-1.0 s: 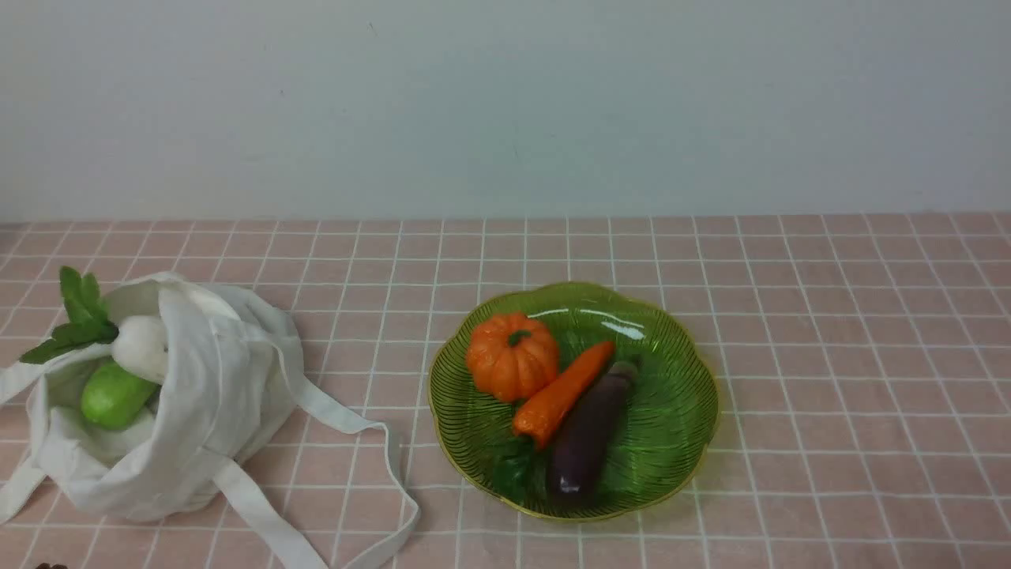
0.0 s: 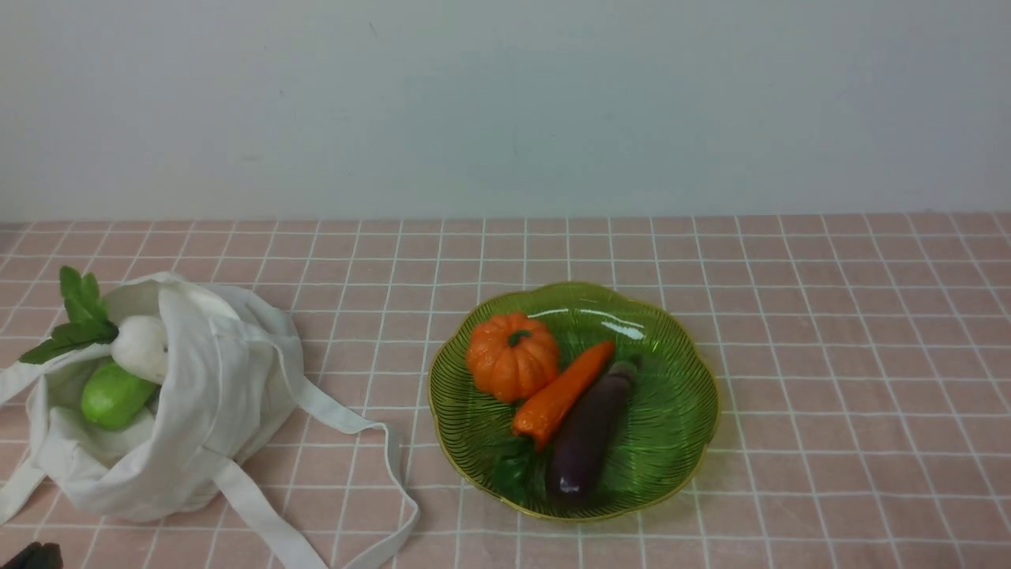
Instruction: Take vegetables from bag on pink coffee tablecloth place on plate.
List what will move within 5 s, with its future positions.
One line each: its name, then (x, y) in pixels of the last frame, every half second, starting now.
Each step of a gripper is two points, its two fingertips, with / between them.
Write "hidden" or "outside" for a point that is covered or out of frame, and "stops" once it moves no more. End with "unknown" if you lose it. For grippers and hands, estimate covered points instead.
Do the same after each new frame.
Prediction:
white radish with green leaves: (161, 346) (161, 346) (161, 346) (161, 346) (161, 346) (164, 347) (172, 348) (156, 329) (83, 310) (314, 246) (579, 355)
robot's left gripper: outside outside (139, 366)/(140, 366) (66, 321)/(71, 320) (65, 356)/(142, 335) (96, 353)/(172, 331) (136, 343)/(203, 330) (123, 312)/(185, 308) (24, 306)/(100, 312) (172, 152)/(241, 153) (553, 319)/(607, 334)

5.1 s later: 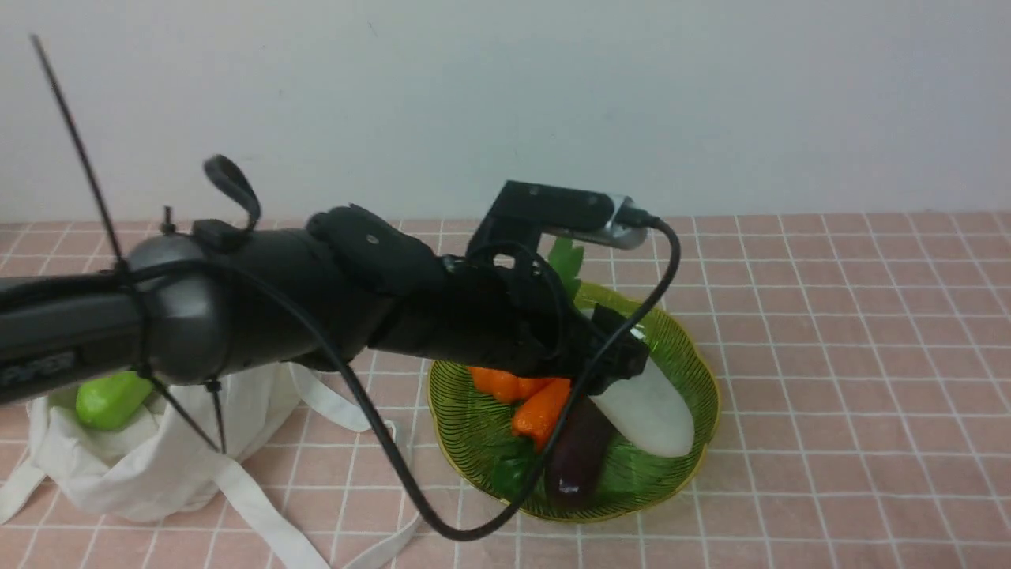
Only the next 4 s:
white radish with green leaves: (630, 386) (629, 384) (632, 402) (635, 420) (638, 438) stops
robot's left gripper: (582, 336)/(636, 353) (573, 319)/(642, 335) (585, 159)/(598, 164) (291, 132)/(291, 132) (6, 216)/(6, 216) outside outside outside outside

